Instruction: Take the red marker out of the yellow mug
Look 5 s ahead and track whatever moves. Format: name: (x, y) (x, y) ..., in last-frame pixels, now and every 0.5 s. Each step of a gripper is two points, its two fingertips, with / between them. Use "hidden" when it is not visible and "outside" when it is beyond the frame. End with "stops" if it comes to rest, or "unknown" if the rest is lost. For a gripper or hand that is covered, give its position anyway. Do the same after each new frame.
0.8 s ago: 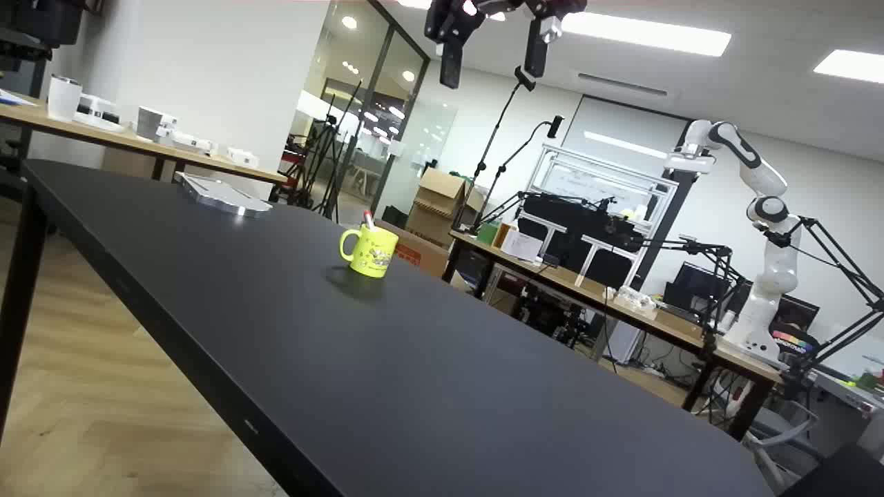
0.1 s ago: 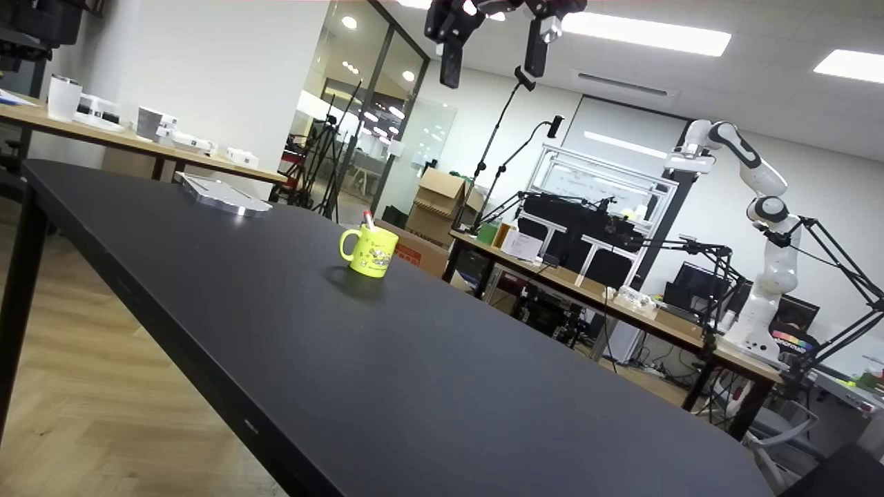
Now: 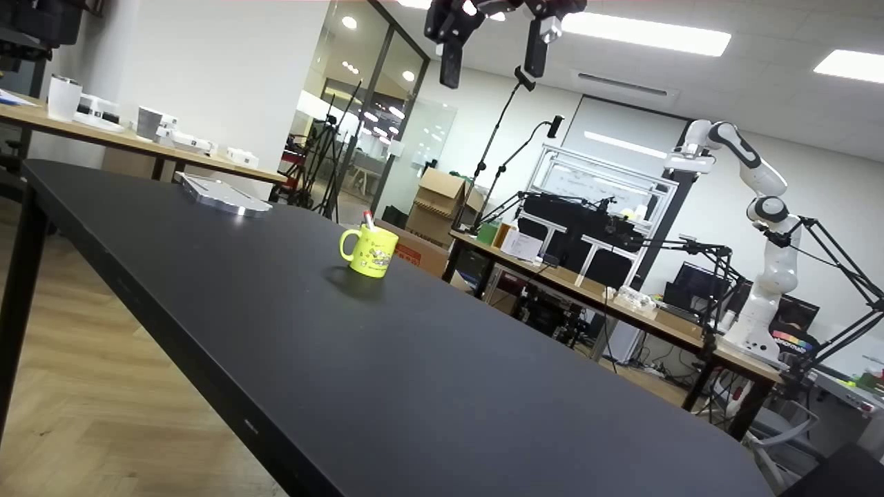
gripper: (532, 72)/(454, 84) (535, 117)/(462, 120) (499, 160)/(443, 156) (425, 157)/(380, 150) (427, 158)/(383, 151) (427, 162)/(383, 157) (404, 186)/(367, 183) (392, 206)/(359, 204) (391, 215)/(360, 213) (380, 222)/(360, 221) (372, 221)/(364, 220)

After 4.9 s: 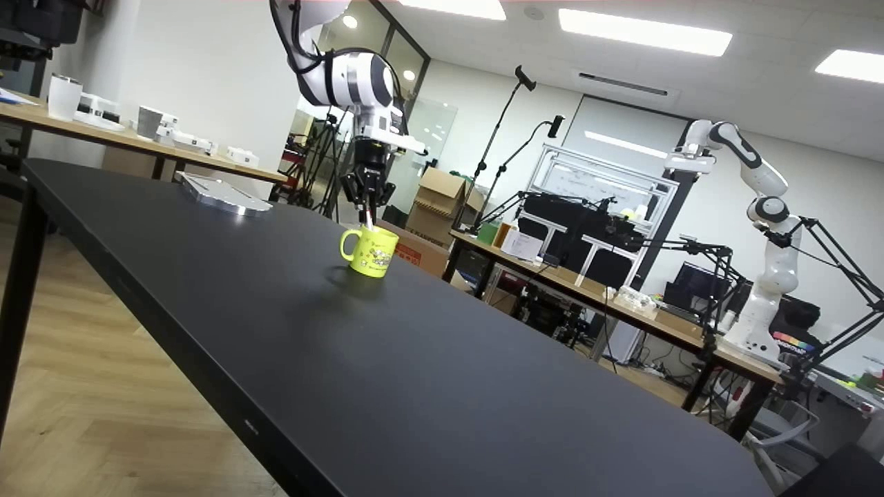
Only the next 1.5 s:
red and white marker: (372, 237) (385, 213) (397, 198) (398, 231)
gripper: (371, 222)/(363, 221) (384, 203)/(377, 202) (401, 176)/(393, 174) (403, 210)/(394, 208)

